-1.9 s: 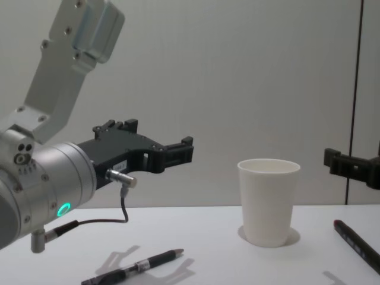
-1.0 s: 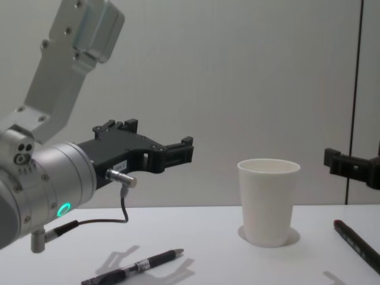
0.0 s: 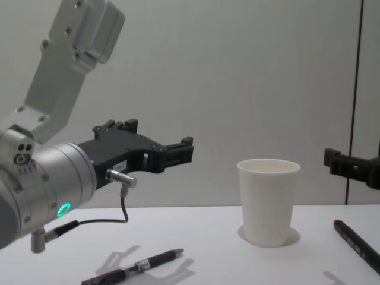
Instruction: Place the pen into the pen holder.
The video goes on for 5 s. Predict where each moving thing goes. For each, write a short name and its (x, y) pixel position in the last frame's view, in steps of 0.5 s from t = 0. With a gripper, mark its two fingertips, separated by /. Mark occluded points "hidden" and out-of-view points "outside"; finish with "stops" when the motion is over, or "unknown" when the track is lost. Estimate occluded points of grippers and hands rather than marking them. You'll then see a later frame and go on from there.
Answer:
right gripper: (329, 157)/(379, 147) (346, 162)/(379, 153) (363, 168)/(379, 159) (374, 176)/(379, 167) (357, 195)/(379, 187) (340, 214)/(379, 206) (326, 232)/(379, 224) (325, 241)/(379, 234) (324, 244)/(379, 238) (326, 245)/(379, 239) (328, 244)/(379, 239)

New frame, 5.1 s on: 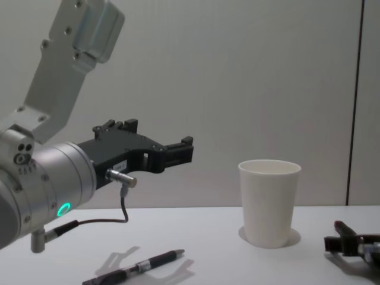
black marker with red end: (363, 251) (363, 250) (363, 249) (362, 232) (362, 190) (347, 151) (316, 121) (287, 96) (269, 103) (251, 111) (245, 124)
right gripper: (328, 244)/(379, 239) (339, 243)/(370, 239) (350, 241)/(362, 239) (349, 225)/(363, 223) (352, 186)/(367, 183) (338, 149)/(353, 145) (311, 120)/(325, 115) (284, 96)/(297, 89) (266, 103)/(279, 97) (247, 110)/(260, 105) (237, 118)/(251, 111)

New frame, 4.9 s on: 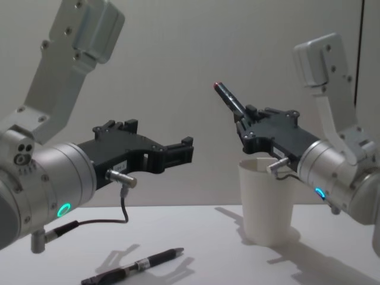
black marker with red end: (243, 118) (256, 158) (257, 184) stops
white paper cup: (268, 202) (260, 199) stops
left gripper: (133, 125)/(189, 143) (133, 125)/(189, 143) (133, 125)/(189, 143) (133, 125)/(189, 143) (133, 125)/(189, 143) (133, 125)/(189, 143) (133, 125)/(189, 143) (133, 125)/(189, 143) (133, 126)/(189, 144) (131, 132)/(186, 149) (116, 149)/(167, 166)
right gripper: (238, 117)/(251, 111) (229, 122)/(253, 111) (221, 126)/(258, 109) (221, 120)/(266, 101) (241, 114)/(289, 97) (269, 123)/(319, 108) (297, 136)/(350, 123) (322, 151)/(376, 141) (329, 157)/(379, 147) stops

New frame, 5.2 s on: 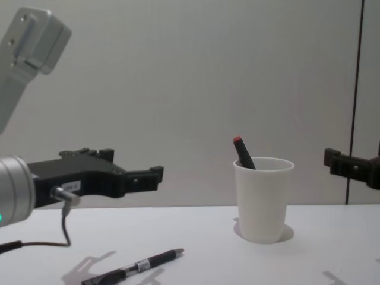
left gripper: (110, 156)/(159, 173) (115, 176)/(159, 198) (127, 201)/(165, 225) (131, 221)/(168, 245) (127, 240)/(164, 265) (121, 251)/(158, 274) (118, 253)/(152, 275) (118, 254)/(148, 273) (119, 255)/(145, 272) (123, 258)/(145, 273) (127, 260)/(145, 273)

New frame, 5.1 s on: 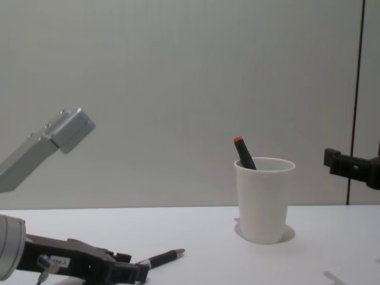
black ballpoint pen: (132, 270) (134, 272) (134, 246) (134, 219) (161, 187) (189, 155) (216, 123) (235, 120) (242, 118) stops
left gripper: (128, 261)/(145, 273) (132, 264)/(140, 271) (133, 238)/(140, 243) (134, 211)/(141, 216) (159, 180)/(167, 184) (185, 148)/(193, 153) (210, 117)/(219, 121) (229, 114)/(238, 118) (236, 112)/(245, 116) stops
right gripper: (329, 157)/(379, 147) (329, 157)/(379, 147) (329, 157)/(379, 147) (329, 157)/(379, 147) (329, 157)/(379, 147) (329, 157)/(379, 147) (329, 157)/(379, 147) (327, 156)/(379, 147) (319, 148)/(370, 144) (315, 127)/(361, 136) (319, 92)/(355, 122)

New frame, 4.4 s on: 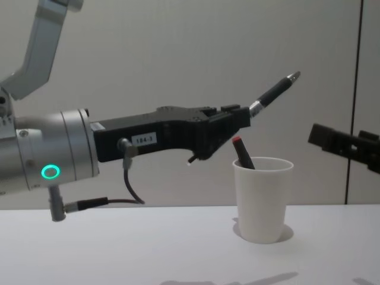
right gripper: (314, 134)/(362, 138) (318, 99)/(356, 124) (318, 71)/(347, 113) (300, 70)/(328, 113) (278, 73)/(306, 115) (259, 74)/(287, 116) (246, 71)/(273, 115) (244, 72)/(269, 114) (247, 80)/(264, 108) (251, 85)/(262, 103) (254, 90)/(261, 101)

